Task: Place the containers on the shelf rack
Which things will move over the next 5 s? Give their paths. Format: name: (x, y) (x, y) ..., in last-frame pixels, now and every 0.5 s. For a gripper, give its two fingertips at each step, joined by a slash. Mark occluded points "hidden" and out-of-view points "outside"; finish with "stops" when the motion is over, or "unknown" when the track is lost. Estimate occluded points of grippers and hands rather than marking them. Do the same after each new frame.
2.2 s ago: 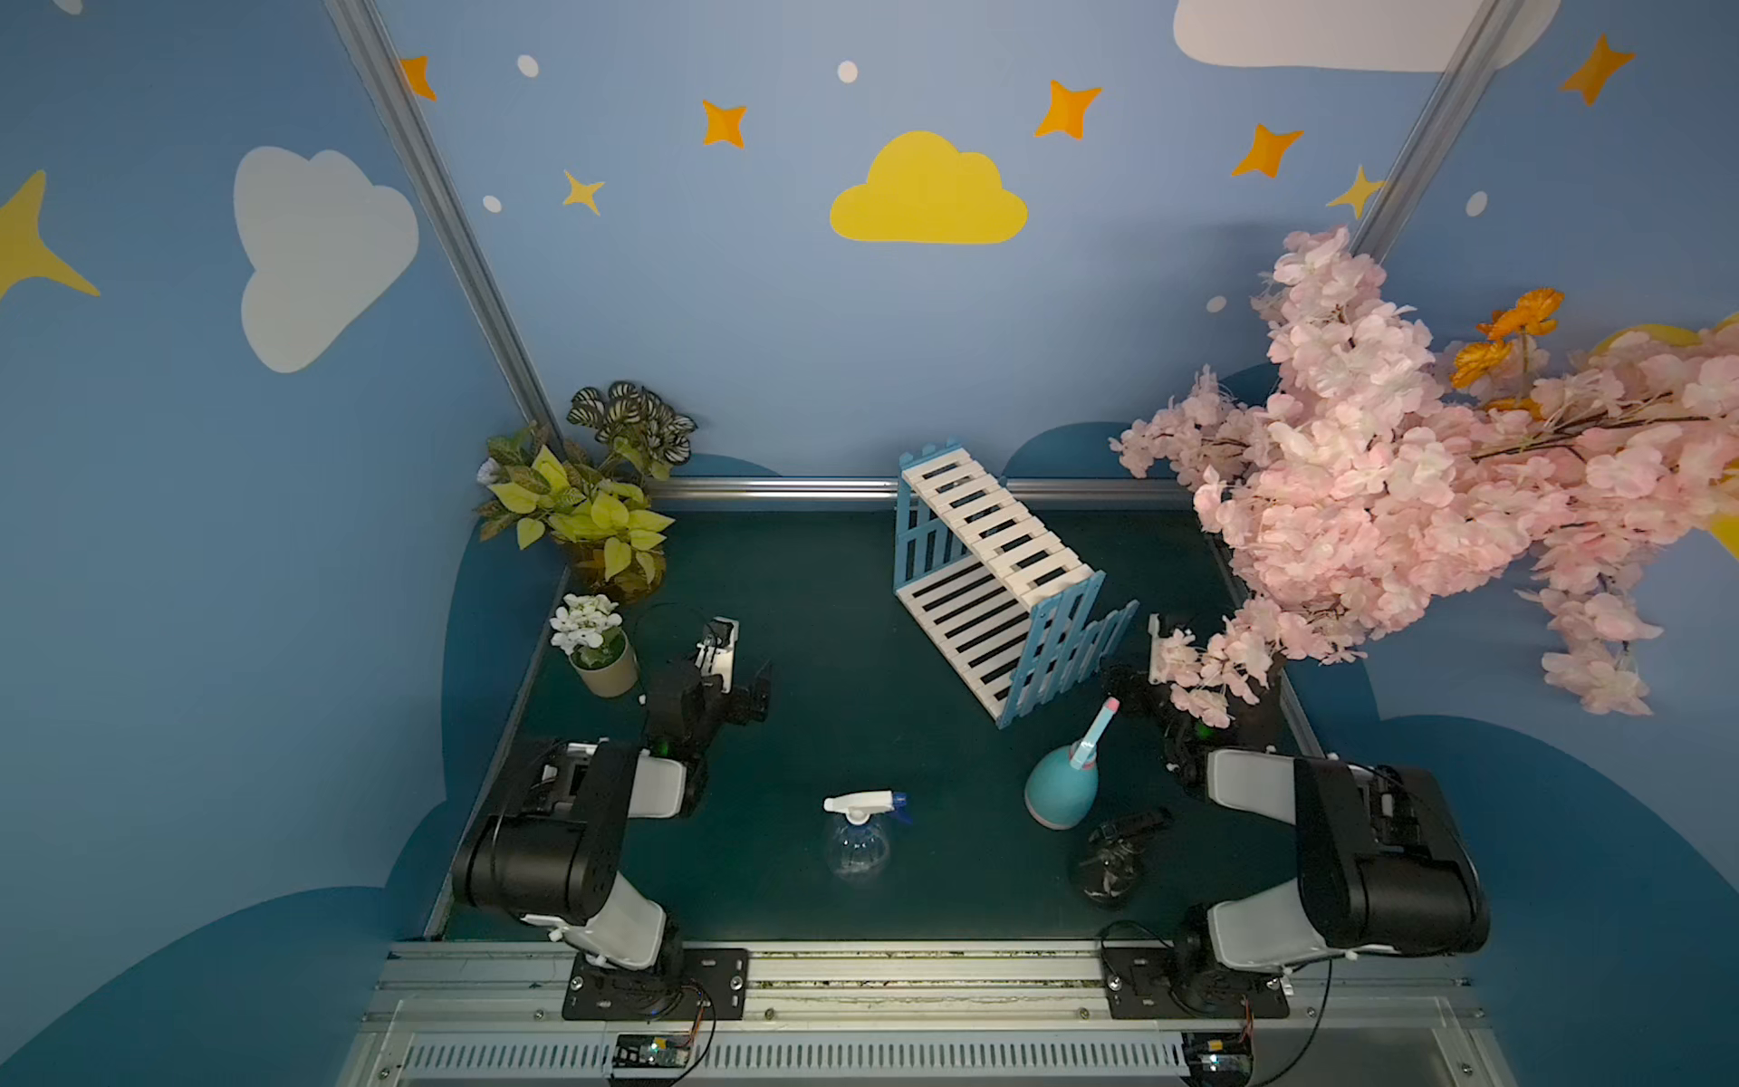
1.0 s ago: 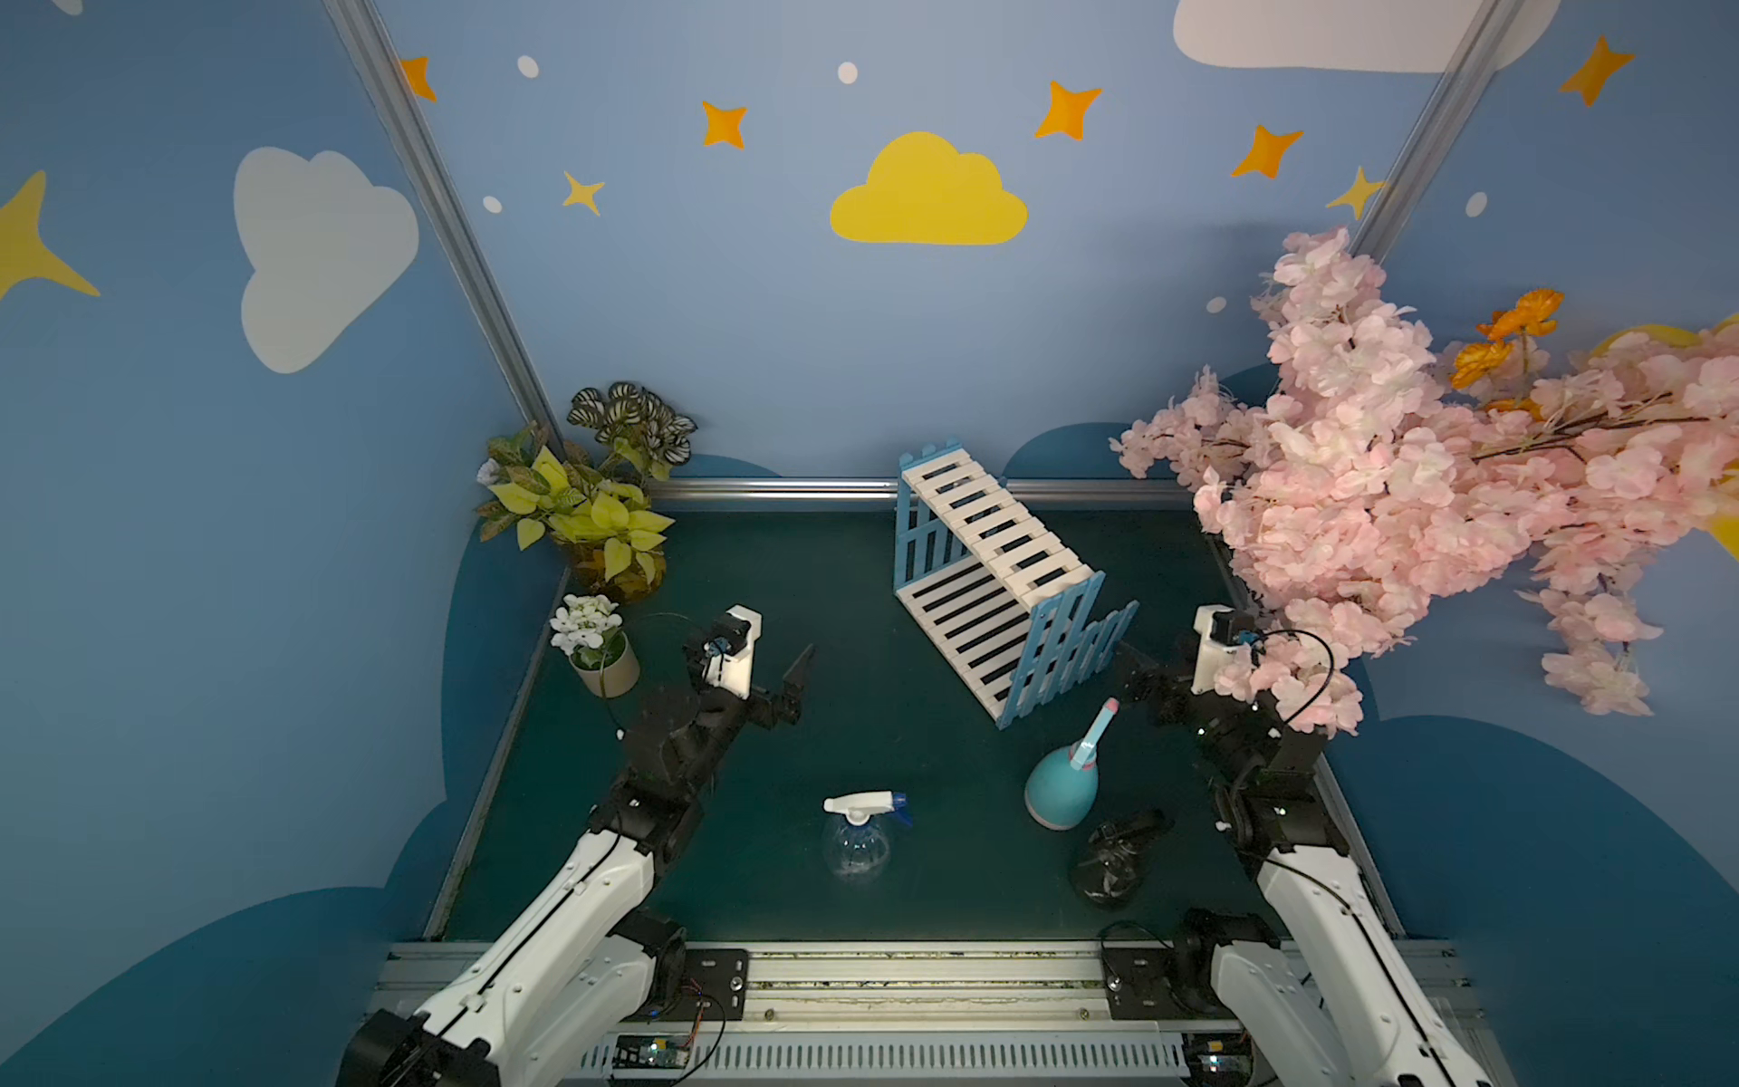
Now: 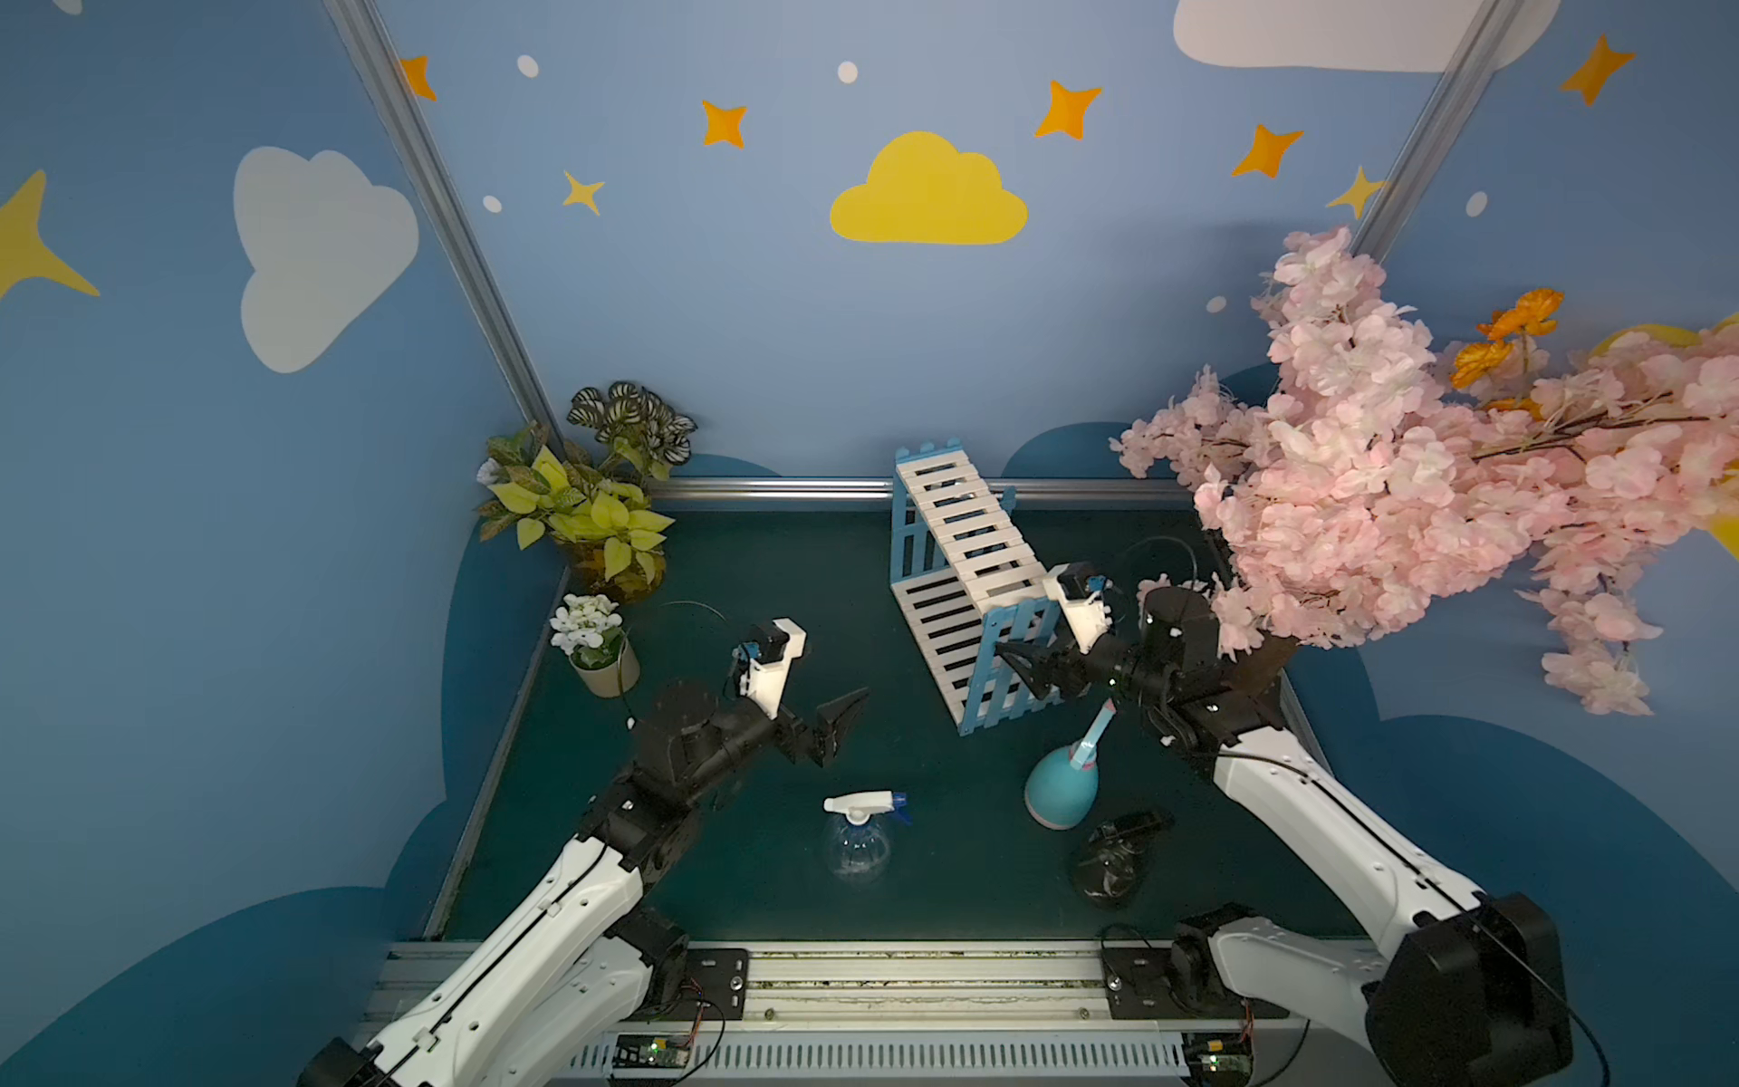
blue and white slatted shelf rack: (973, 587) (944, 601) (916, 614) stops
left gripper: (869, 688)/(851, 723) (849, 677)/(833, 713) (829, 666)/(815, 704) (792, 671)/(783, 710) (764, 671)/(755, 712) (796, 688)/(784, 727) (829, 705)/(812, 741) (871, 782)/(847, 803) (884, 847)/(862, 857) (877, 820)/(857, 836) (881, 808)/(861, 823)
right gripper: (995, 647)/(1011, 674) (920, 645)/(936, 671) (845, 644)/(861, 669) (793, 609)/(809, 633) (769, 587)/(785, 609) (807, 622)/(824, 648) (846, 657)/(862, 688) (937, 750)/(959, 776) (963, 883)/(996, 892) (945, 902)/(981, 905) (946, 901)/(981, 904)

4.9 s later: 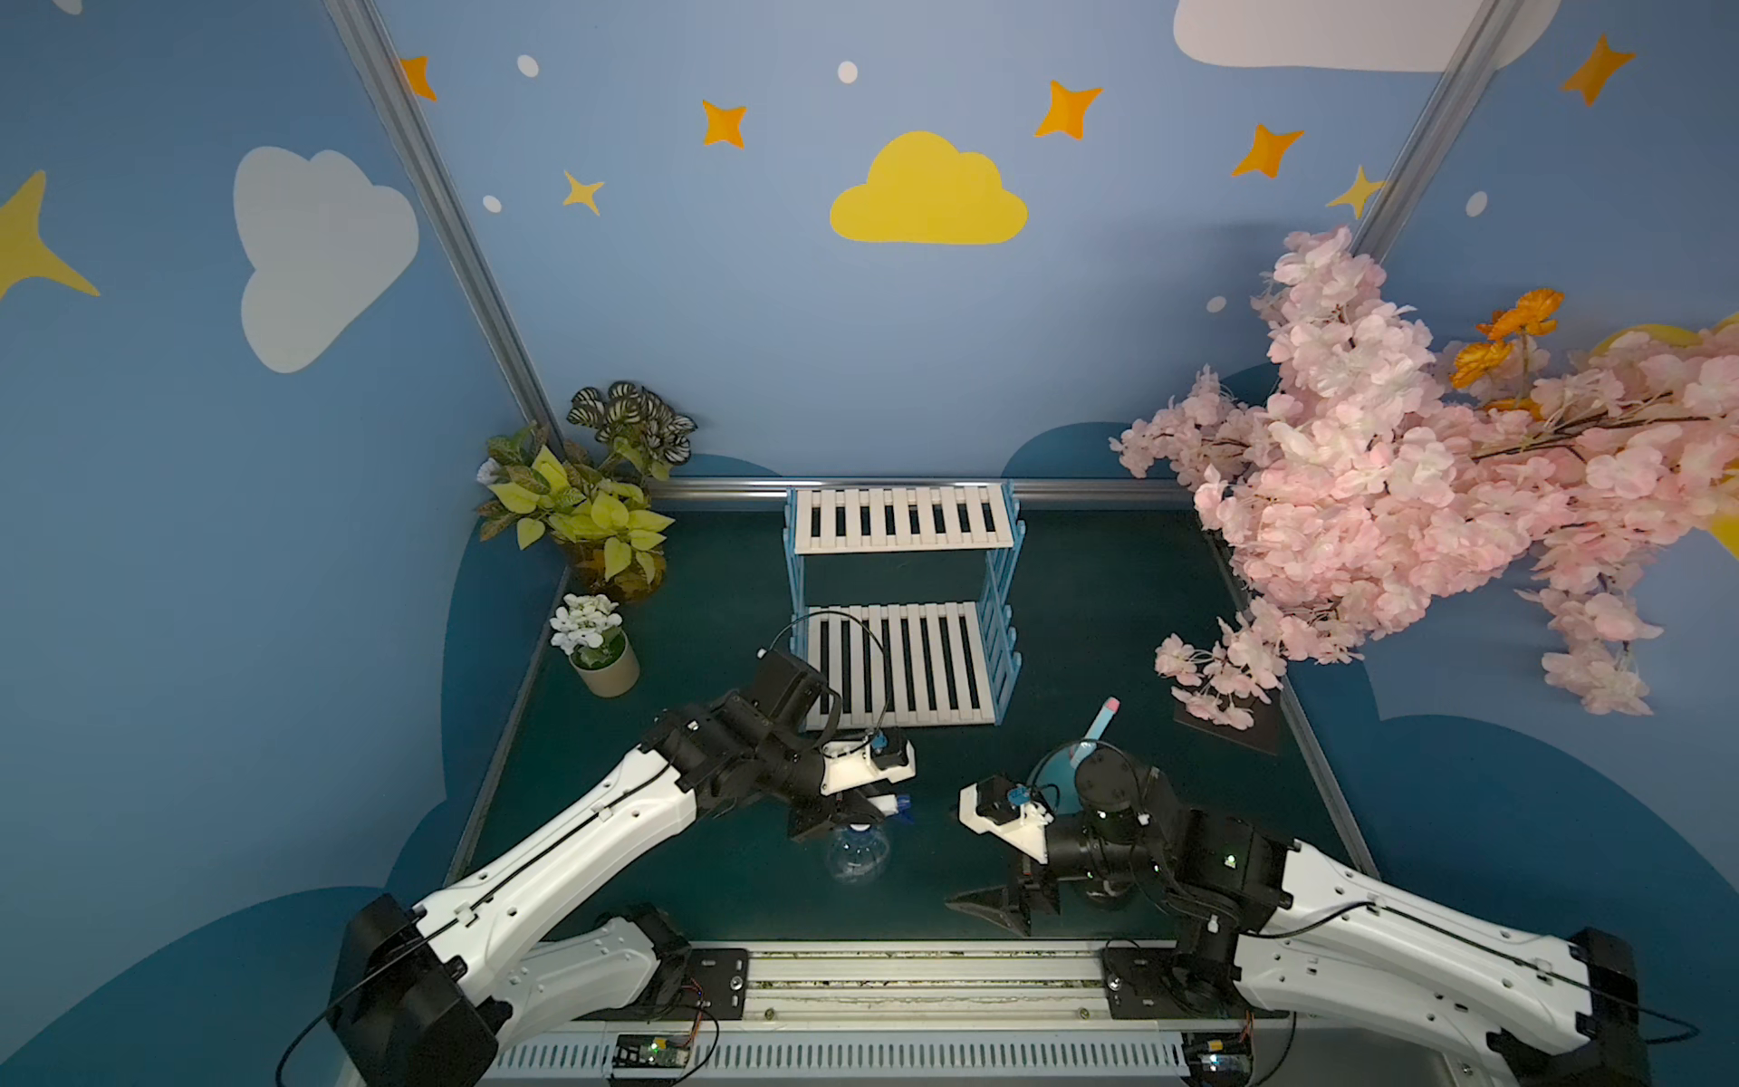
clear spray bottle with white nozzle: (859, 834) (861, 842) (878, 818) (868, 754) (858, 690) (853, 661) (850, 638) (848, 623) stops
left gripper: (883, 807)/(861, 823) (875, 810)/(861, 821) (891, 783)/(878, 796) (884, 712)/(870, 723) (876, 642)/(863, 650) (871, 610)/(858, 618) (866, 590)/(853, 598) (864, 578)/(851, 586) (865, 573)/(849, 582) (869, 576)/(846, 584) (880, 588)/(850, 599)
right gripper: (945, 902)/(981, 905) (948, 897)/(984, 899) (937, 864)/(973, 878) (933, 839)/(965, 856) (928, 815)/(958, 833) (916, 791)/(945, 811) (916, 781)/(945, 803) (916, 774)/(946, 796) (919, 772)/(949, 794) (922, 771)/(952, 793) (941, 760)/(970, 786)

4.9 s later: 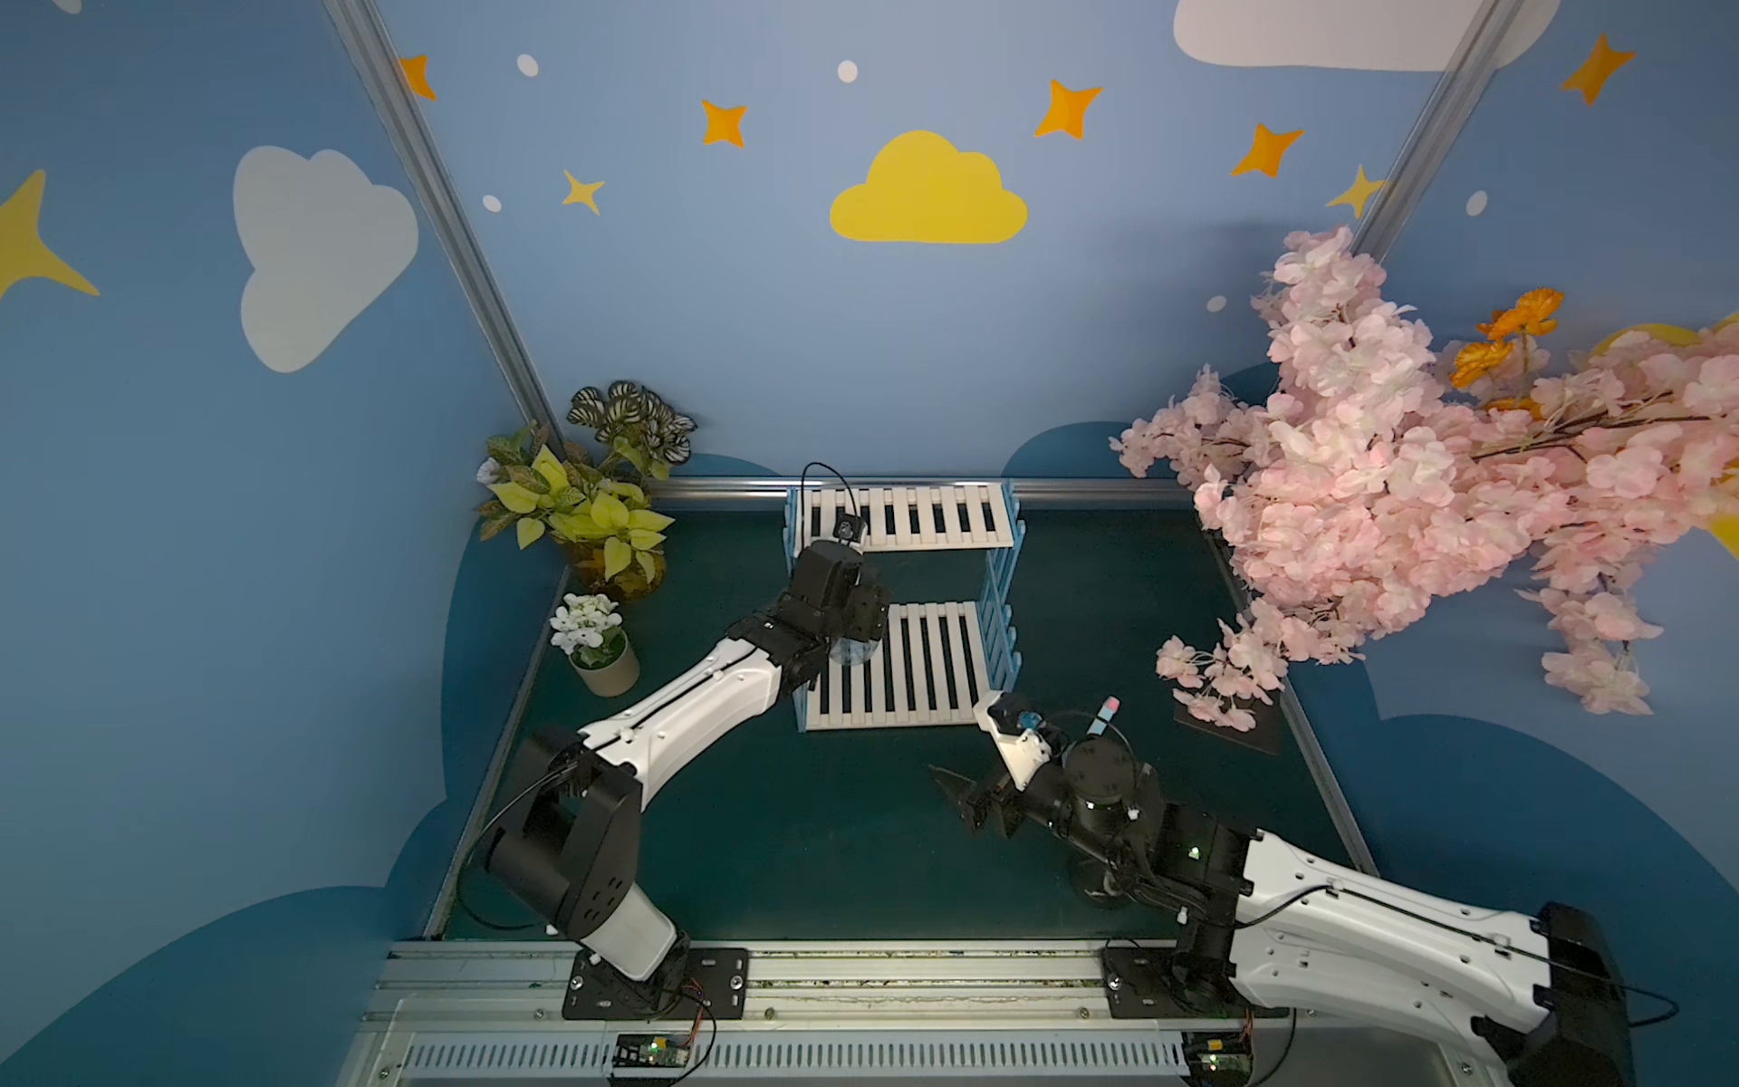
teal spray bottle with pink tip: (1068, 774) (1068, 774) (1068, 774) (1068, 774) (1059, 777) (1050, 780) (1041, 783) (988, 730) (935, 677) (932, 652) (932, 628)
left gripper: (880, 584)/(848, 592) (880, 601)/(859, 625) (880, 682)/(859, 701) (894, 736)/(867, 753) (898, 744)/(870, 760) (901, 751)/(874, 767) (905, 758)/(878, 774) (878, 757)/(852, 774) (851, 755)/(826, 774) stops
right gripper: (927, 766)/(956, 791) (997, 734)/(1022, 769) (1095, 696)/(1103, 736) (1084, 715)/(1095, 745) (1075, 718)/(1087, 743) (1066, 722)/(1079, 741) (1057, 725)/(1070, 739) (1000, 677)/(1013, 687) (943, 628)/(956, 636) (929, 606)/(943, 614) (927, 584)/(940, 592)

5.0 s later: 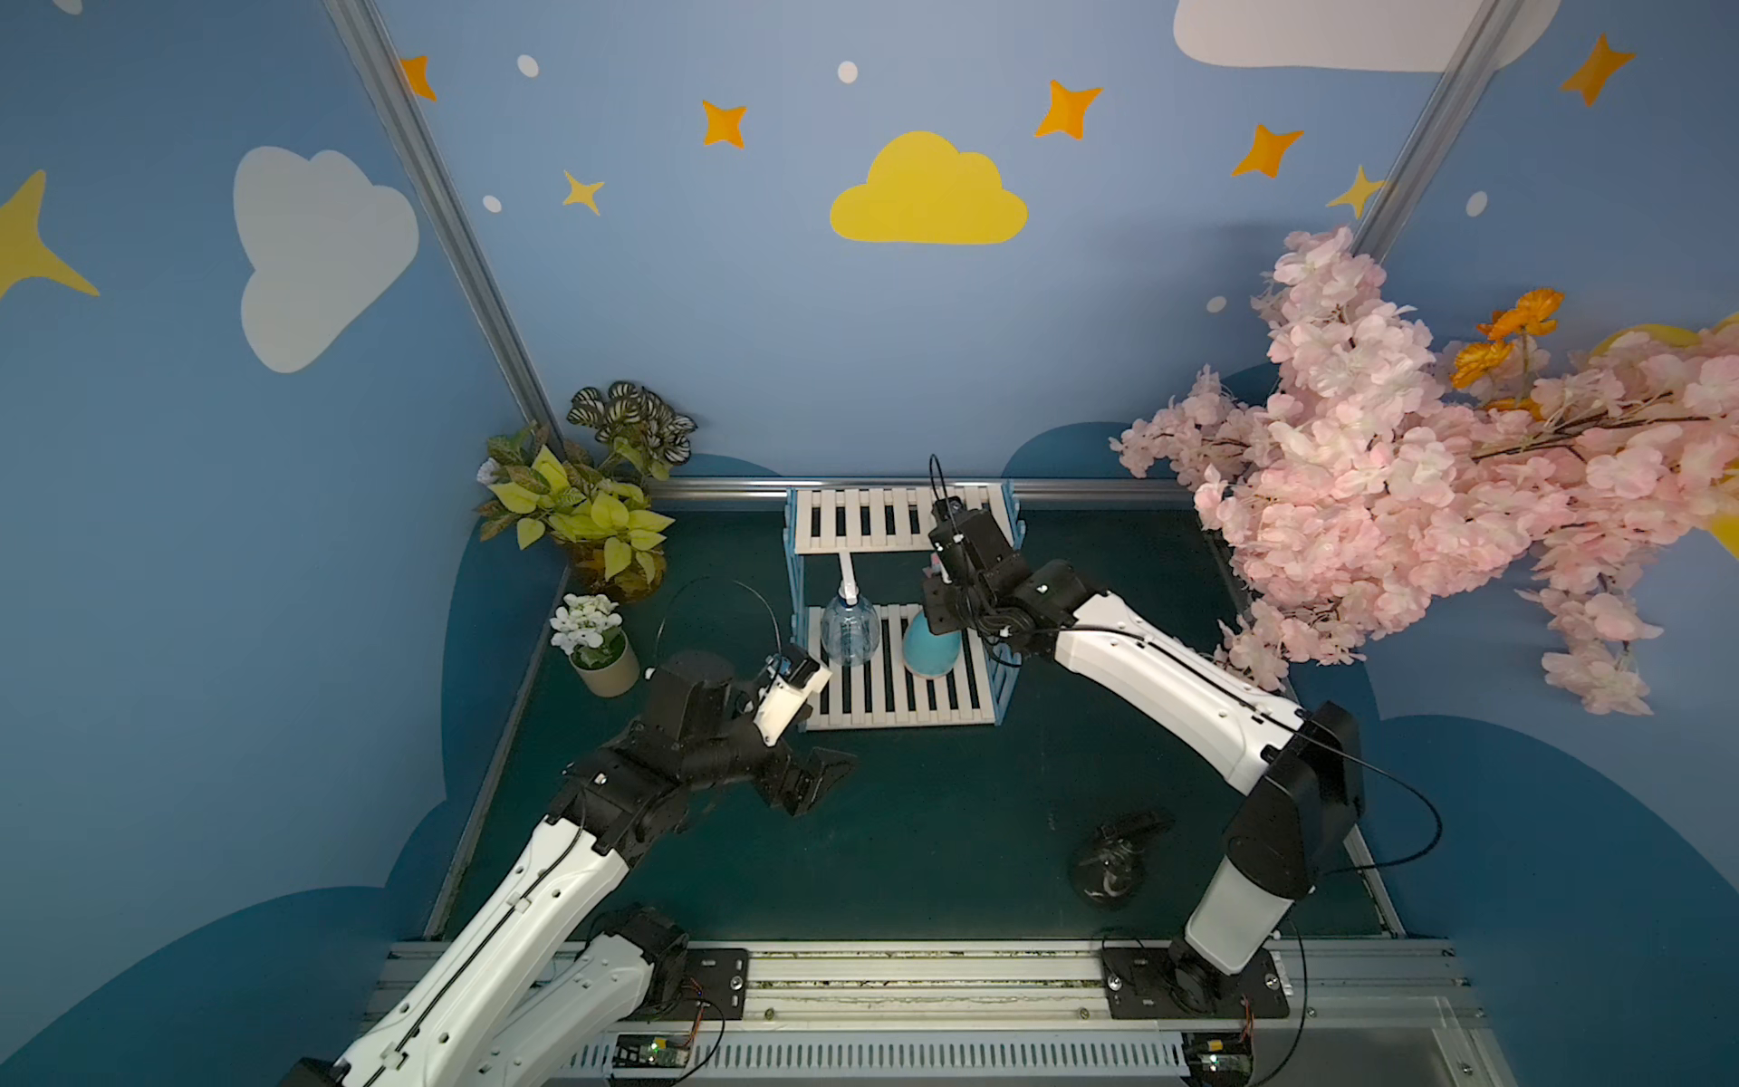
left gripper: (853, 758)/(829, 777) (853, 758)/(829, 777) (853, 759)/(829, 778) (853, 762)/(829, 781) (853, 763)/(829, 782) (853, 764)/(829, 783) (853, 764)/(829, 783) (853, 764)/(829, 783) (896, 802)/(867, 818) (1031, 886)/(996, 891) (1130, 872)/(1098, 878)
right gripper: (927, 584)/(940, 592) (923, 575)/(936, 583) (921, 572)/(935, 580) (920, 570)/(935, 578) (917, 569)/(935, 577) (913, 570)/(933, 580) (908, 573)/(931, 585) (910, 579)/(932, 598) (975, 657)/(995, 677) (1052, 684)/(1066, 710) (1082, 682)/(1095, 712)

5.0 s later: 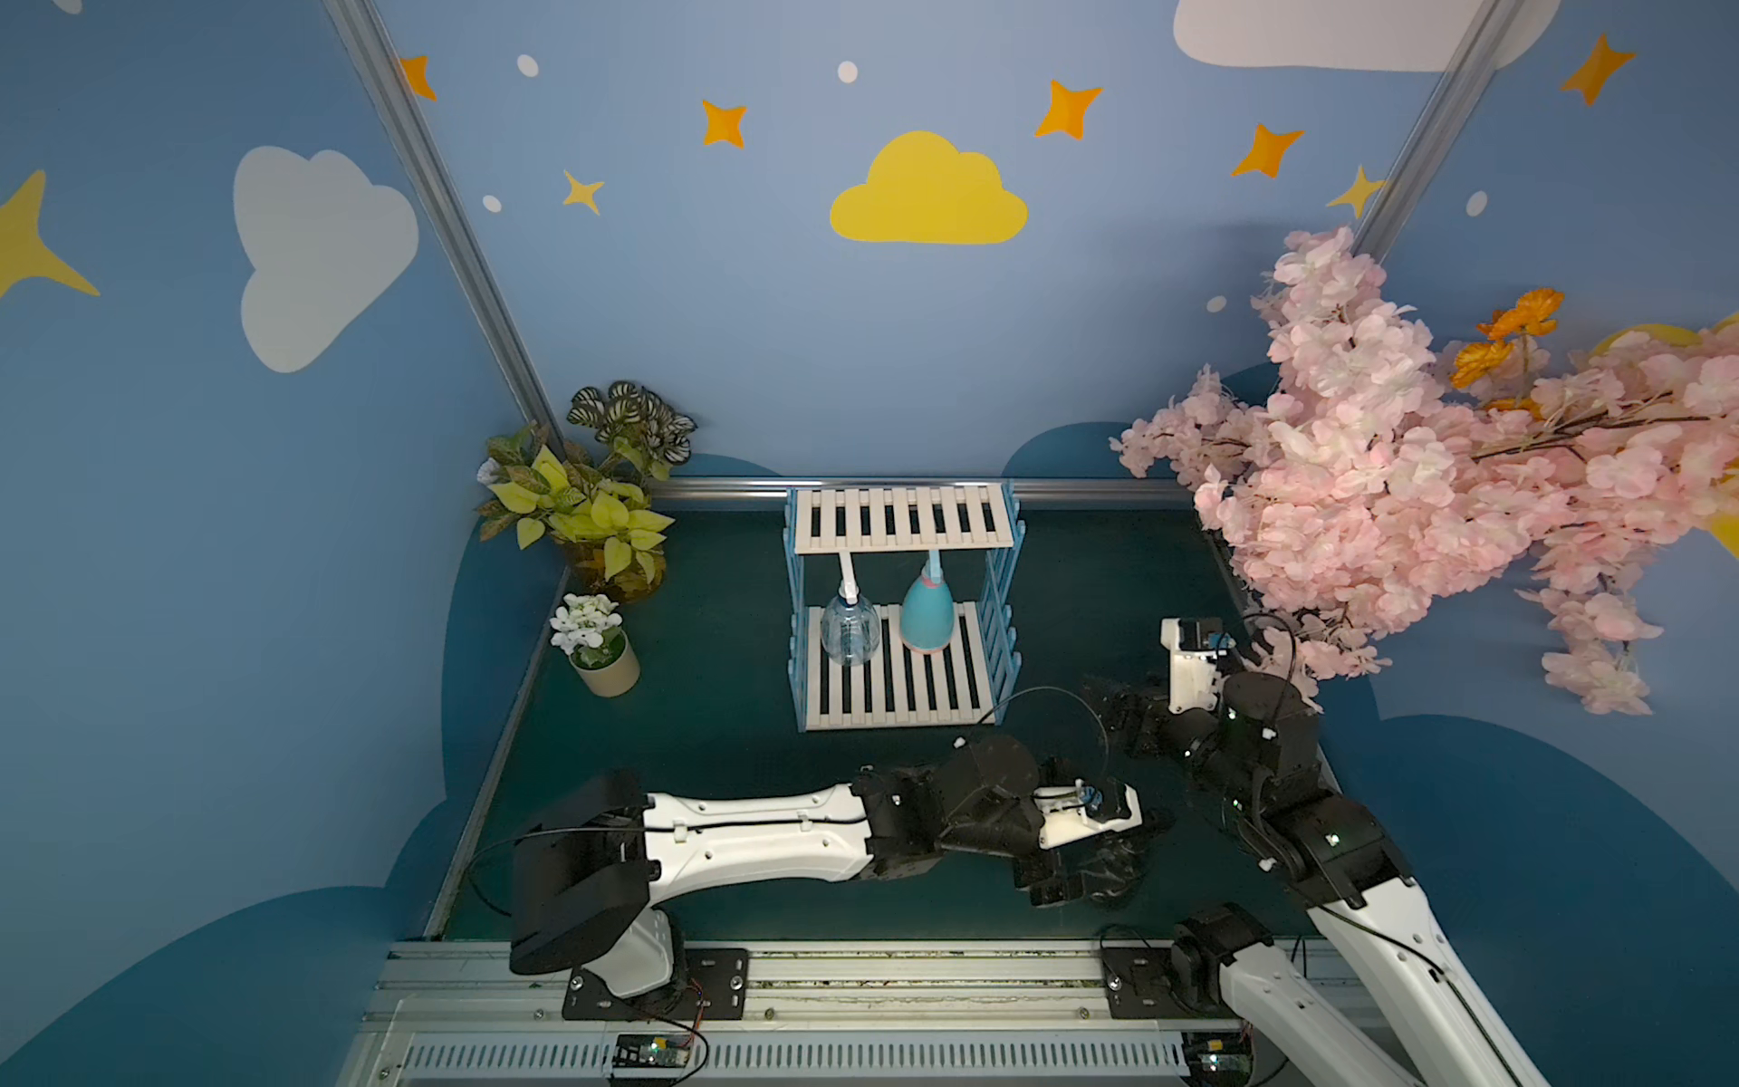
smoky spray bottle with black nozzle: (1114, 856) (1114, 856) (1117, 864) (1024, 777) (962, 840) (959, 845) (965, 839) (967, 818) (950, 740) (944, 677) (945, 654)
left gripper: (1130, 872)/(1098, 878) (1141, 842)/(1114, 853) (1136, 837)/(1120, 845) (1019, 736)/(1005, 750) (948, 772)/(937, 785) (945, 774)/(935, 788) (930, 782)/(909, 797) (910, 784)/(881, 801) (867, 764)/(842, 784) (852, 755)/(828, 777) (854, 757)/(829, 778)
right gripper: (1081, 682)/(1095, 712) (1092, 677)/(1103, 707) (1092, 674)/(1103, 707) (1065, 688)/(1084, 726) (989, 745)/(1013, 764) (943, 761)/(956, 780) (944, 758)/(958, 774) (943, 743)/(957, 757) (933, 684)/(945, 700) (934, 633)/(945, 649) (937, 614)/(948, 630)

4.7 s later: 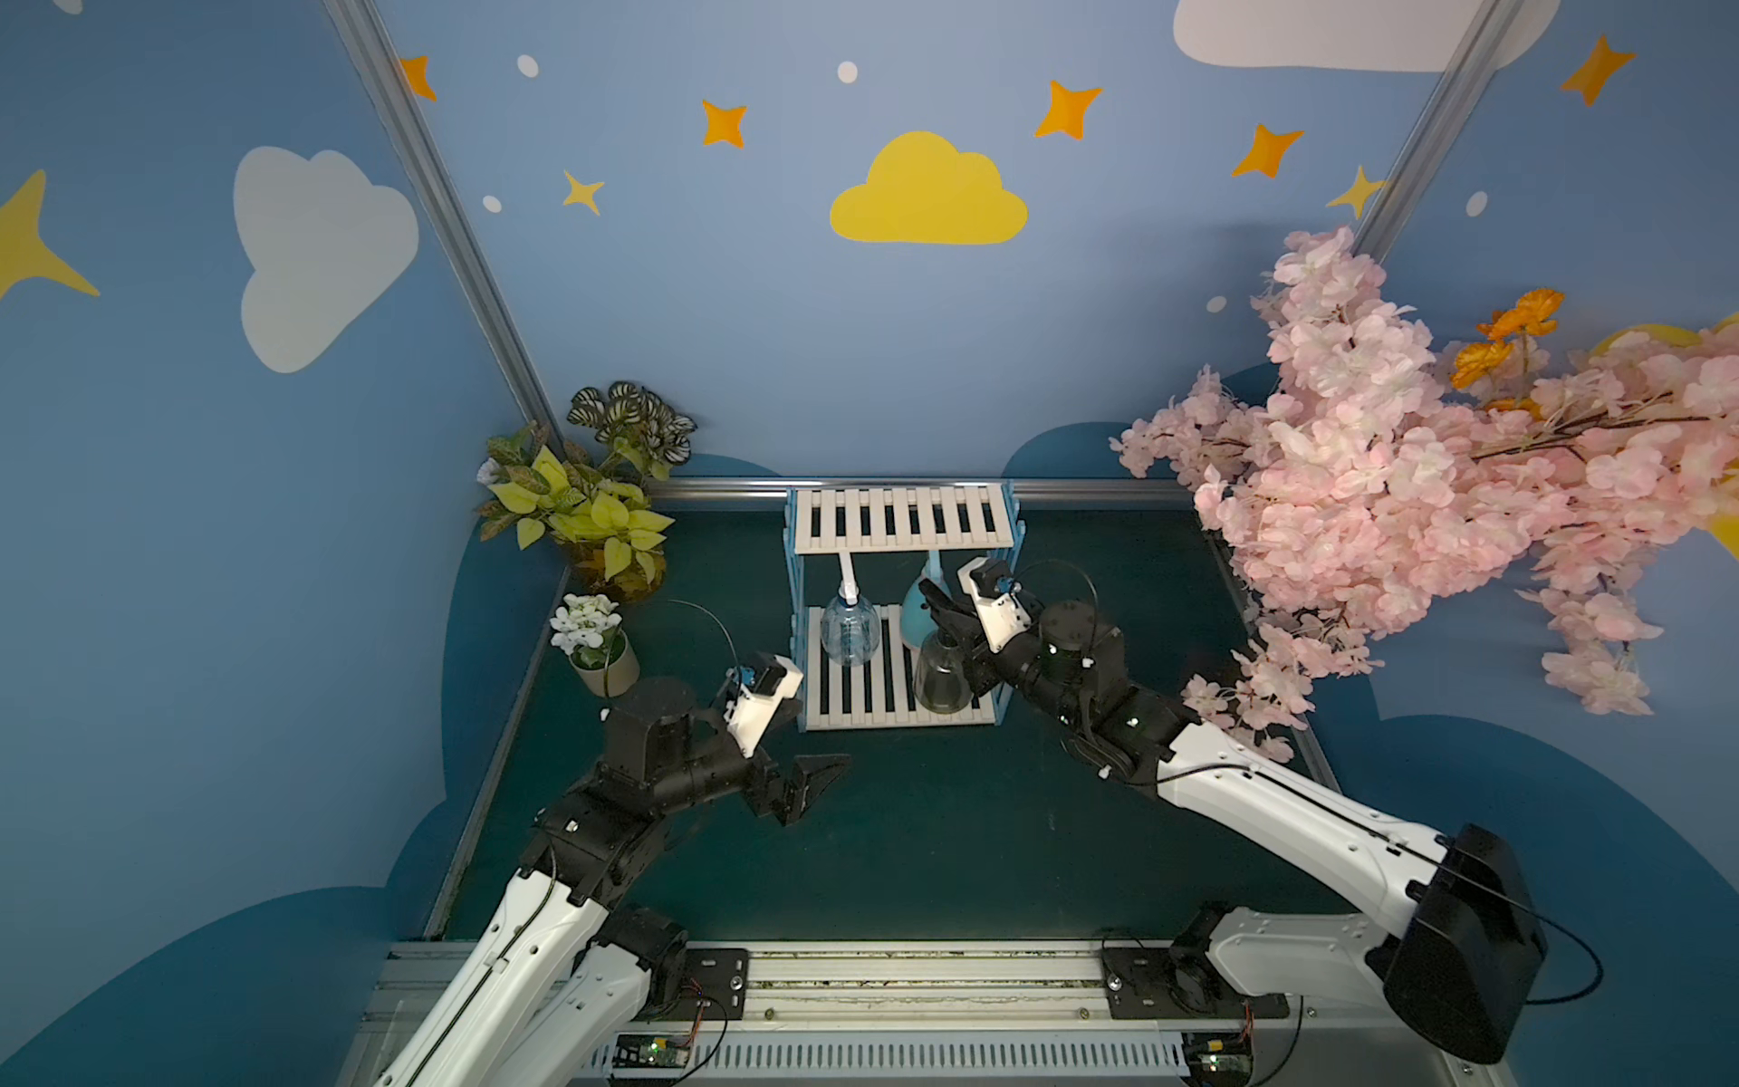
left gripper: (853, 755)/(829, 777) (854, 757)/(830, 779) (855, 759)/(831, 781) (856, 761)/(831, 783) (856, 761)/(831, 783) (856, 761)/(831, 783) (856, 761)/(831, 783) (854, 757)/(830, 780) (836, 732)/(817, 760) (780, 685)/(772, 715) (771, 683)/(763, 708)
right gripper: (937, 614)/(948, 630) (937, 614)/(947, 630) (936, 614)/(946, 630) (935, 614)/(945, 630) (934, 614)/(945, 632) (931, 615)/(947, 636) (934, 621)/(954, 646) (954, 639)/(976, 664) (1011, 672)/(1029, 701) (1068, 674)/(1076, 701) (1107, 671)/(1113, 696)

